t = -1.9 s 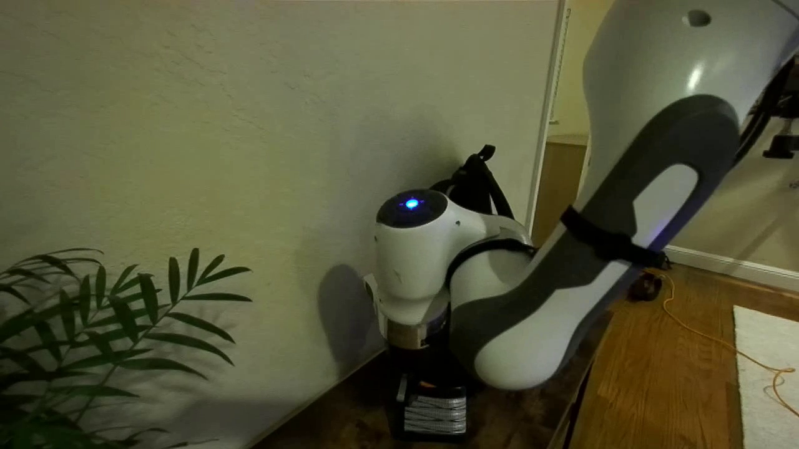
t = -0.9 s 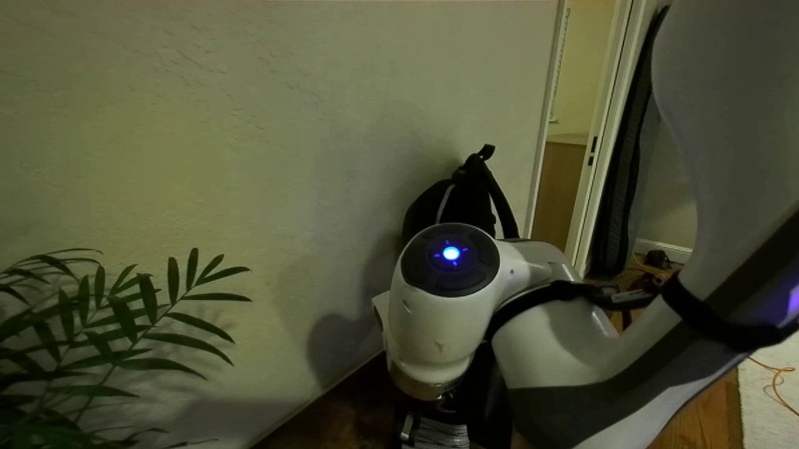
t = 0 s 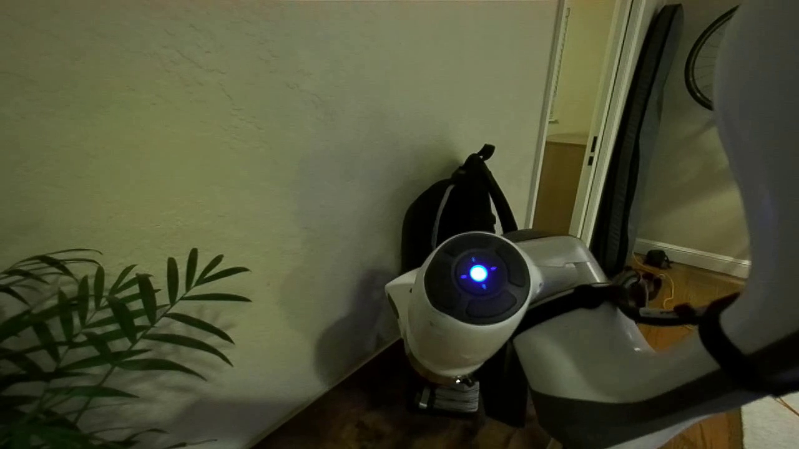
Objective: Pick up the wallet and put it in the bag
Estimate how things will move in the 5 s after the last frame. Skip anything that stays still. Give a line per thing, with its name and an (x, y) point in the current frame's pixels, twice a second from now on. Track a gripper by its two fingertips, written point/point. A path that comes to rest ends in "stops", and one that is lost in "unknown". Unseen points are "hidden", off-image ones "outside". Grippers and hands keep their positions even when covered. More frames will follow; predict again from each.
black wallet with silver stripes: (449, 393) (454, 406) (456, 414) stops
robot gripper: (421, 390)/(478, 393) (425, 401)/(481, 407) (425, 406)/(486, 414) (415, 388)/(489, 398) (416, 366)/(490, 376) (433, 359)/(495, 368) (441, 368)/(496, 374) (444, 381)/(494, 383) (447, 395)/(492, 392) (442, 404)/(487, 396) (436, 412)/(481, 400)

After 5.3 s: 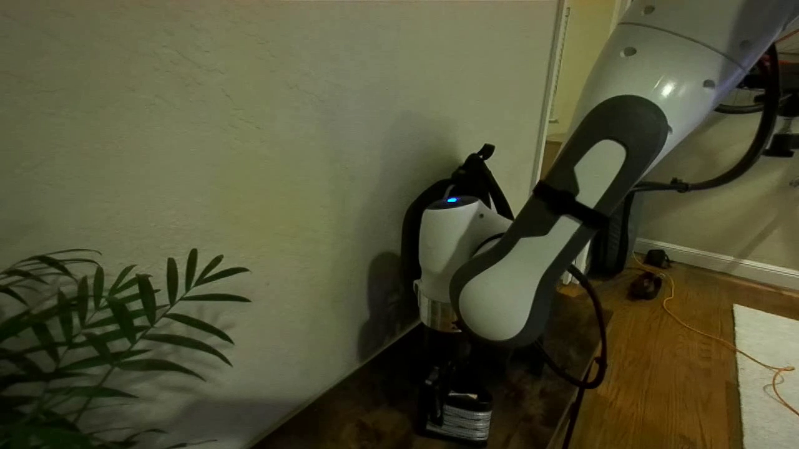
black wallet with silver stripes: (456, 413) (458, 411) (464, 406) (471, 382) (468, 329) (464, 277) (467, 254) (473, 247) (468, 244) (455, 245) (449, 243)
robot gripper: (433, 417)/(478, 402) (434, 414)/(476, 400) (441, 406)/(477, 395) (446, 377)/(481, 368) (445, 326)/(479, 316) (444, 274)/(476, 264) (449, 253)/(479, 243) (458, 248)/(483, 236) (455, 245)/(480, 234) (443, 245)/(468, 236) (438, 242)/(464, 235)

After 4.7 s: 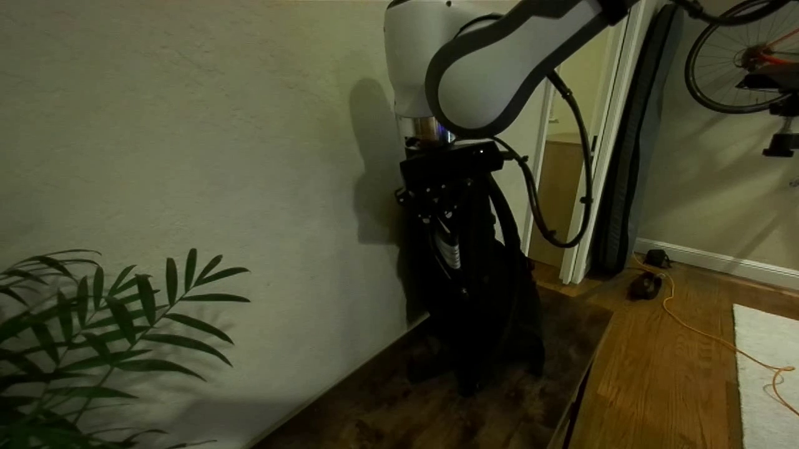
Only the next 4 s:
robot gripper: (437, 244)/(463, 237) (439, 240)/(465, 233) (440, 235)/(466, 229) (441, 235)/(468, 229) (438, 243)/(470, 235) (424, 246)/(471, 238) (414, 247)/(464, 236) (411, 248)/(457, 235) (413, 267)/(453, 245)

